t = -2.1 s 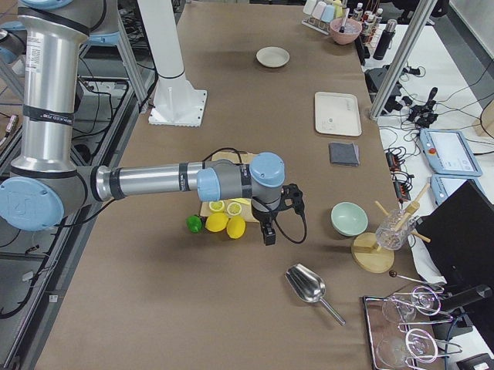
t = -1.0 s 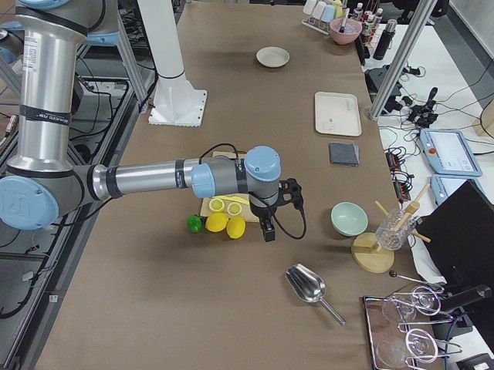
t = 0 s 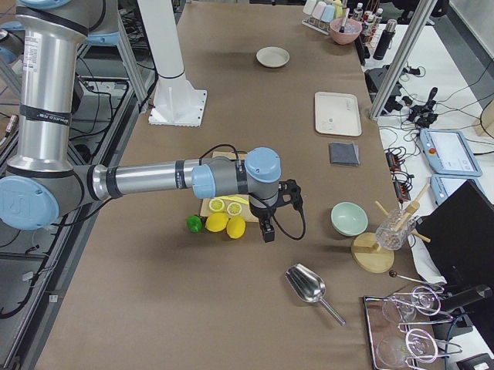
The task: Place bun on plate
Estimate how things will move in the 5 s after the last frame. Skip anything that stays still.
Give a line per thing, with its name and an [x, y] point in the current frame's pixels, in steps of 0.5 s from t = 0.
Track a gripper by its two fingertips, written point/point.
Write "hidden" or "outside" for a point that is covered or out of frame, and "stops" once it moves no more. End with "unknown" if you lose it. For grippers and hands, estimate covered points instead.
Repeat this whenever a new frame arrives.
round cream plate: [272, 57] [272, 57] [272, 57] [272, 57] [272, 57] [272, 57] [272, 57] [272, 57] [274, 61] [275, 66] [276, 72]
robot's left gripper: [273, 1]/[269, 7] [272, 0]/[269, 7] [271, 1]/[269, 7] [272, 1]/[269, 7] [273, 1]/[270, 7] [273, 4]/[271, 10] [274, 22]/[273, 28] [269, 43]/[268, 48] [267, 50]/[266, 53] [268, 52]/[268, 52] [271, 65]/[271, 65]
robot's right gripper: [260, 213]/[267, 238] [258, 215]/[264, 240] [255, 217]/[261, 242] [255, 217]/[261, 242] [255, 216]/[261, 241] [255, 217]/[261, 242] [255, 217]/[261, 242] [254, 217]/[261, 242] [254, 217]/[260, 242] [258, 211]/[265, 235] [273, 171]/[277, 192]

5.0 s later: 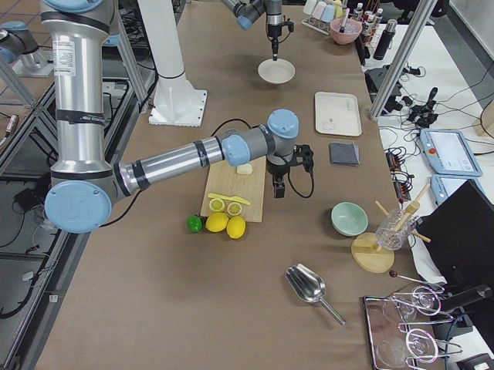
round cream plate: [276, 71] [271, 90] [266, 108] stops
small pale bun: [245, 169] [245, 169] [245, 169] [245, 169] [245, 169] [250, 154] [258, 129] [265, 107] stops
robot's left gripper: [271, 63]/[271, 63] [264, 86]/[264, 87] [260, 98]/[260, 98] [260, 100]/[260, 100] [261, 96]/[263, 100] [268, 83]/[271, 89] [276, 66]/[277, 73] [279, 54]/[279, 61] stops
robot's right gripper: [273, 173]/[277, 195] [262, 150]/[265, 168] [248, 149]/[249, 164] [245, 162]/[246, 176] [247, 167]/[247, 175] [252, 153]/[252, 156] [261, 121]/[261, 122] [267, 108]/[267, 109] [265, 109]/[265, 110] [266, 109]/[266, 113] [267, 103]/[268, 114]

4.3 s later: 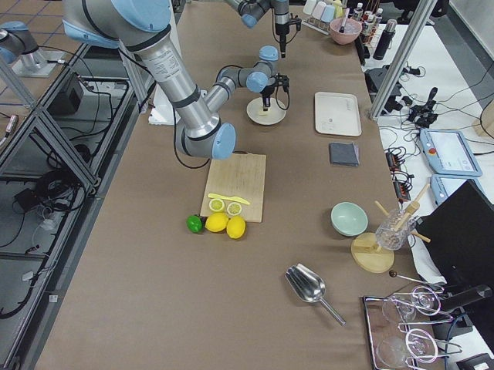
robot's left gripper: [280, 52]/[280, 60] [280, 53]/[280, 60] [281, 51]/[281, 58] [288, 31]/[287, 39] outside/[278, 3] outside stops
robot's right gripper: [265, 109]/[265, 111] [266, 106]/[267, 115] [272, 102]/[273, 115] [285, 122]/[289, 136] [290, 174]/[299, 194] [285, 210]/[294, 234] [280, 219]/[288, 245] [278, 221]/[285, 246] [275, 221]/[282, 247] [272, 219]/[278, 245] [272, 218]/[279, 244]

